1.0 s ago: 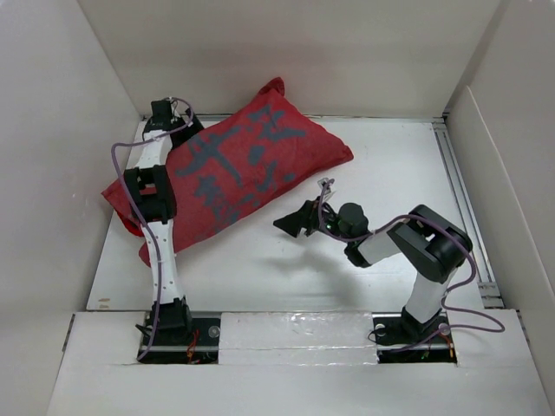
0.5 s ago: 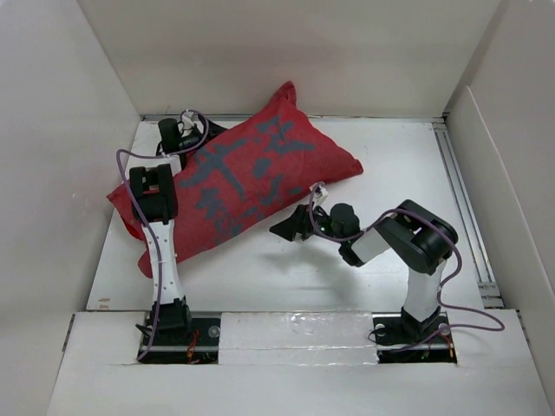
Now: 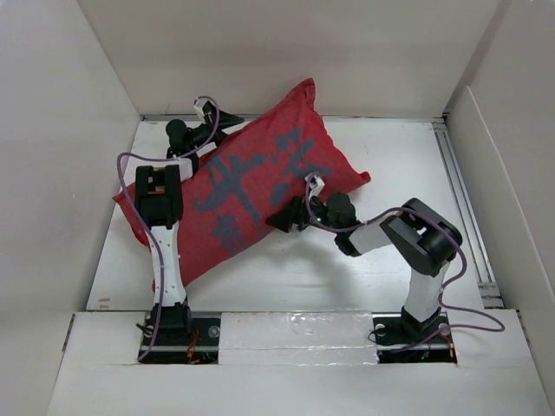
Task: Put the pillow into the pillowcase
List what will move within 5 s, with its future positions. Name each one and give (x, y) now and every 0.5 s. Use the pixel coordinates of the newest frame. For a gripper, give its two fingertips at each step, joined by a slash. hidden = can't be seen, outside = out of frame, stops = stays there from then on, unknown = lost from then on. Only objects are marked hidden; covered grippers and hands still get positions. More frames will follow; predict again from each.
red pillow in printed pillowcase: (242, 184) (249, 166) (268, 119) (303, 162) (298, 176) (297, 180) (295, 178) (295, 181) (298, 193) (304, 218) (305, 240)
robot's left gripper: (249, 138)/(244, 120) (265, 113)/(265, 113) (305, 121)/(305, 121) (329, 184)/(330, 184) (329, 206)/(341, 206) (264, 149)/(292, 137) (219, 148)/(239, 133) (194, 90)/(219, 74) (231, 159)/(252, 148) (267, 215)/(297, 208) (244, 196)/(272, 184)
robot's right gripper: (266, 219)/(278, 215) (267, 197)/(282, 197) (262, 161)/(279, 164) (325, 205)/(339, 216) (402, 151)/(422, 160) (352, 180)/(372, 189) (357, 180)/(378, 187) (337, 207)/(359, 211) (339, 188)/(362, 201) (319, 126)/(344, 128) (357, 179)/(384, 186)

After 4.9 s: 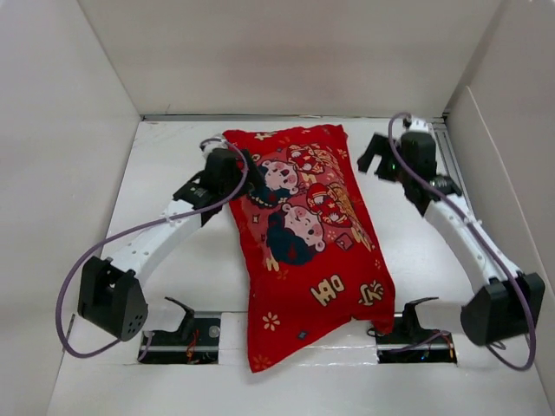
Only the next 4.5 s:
red pillow in printed pillowcase: (305, 240) (305, 243) (309, 215) (312, 202) (325, 187) (327, 164) (328, 158) stops
robot's left gripper: (236, 189)/(263, 176) (256, 189)/(284, 180) (314, 141)/(343, 138) (240, 191)/(270, 181) (257, 208)/(284, 199) (271, 182)/(299, 173) (247, 163)/(278, 152) (164, 179)/(198, 162) (132, 219)/(167, 199) (118, 226)/(152, 204)
robot's right gripper: (358, 160)/(386, 167) (311, 243)/(334, 240) (275, 214)/(294, 213) (323, 200)/(346, 201) (332, 208)/(358, 216) (348, 163)/(372, 172) (362, 141)/(389, 148) (404, 193)/(433, 193) (428, 218)/(461, 217) (445, 221)/(479, 222)

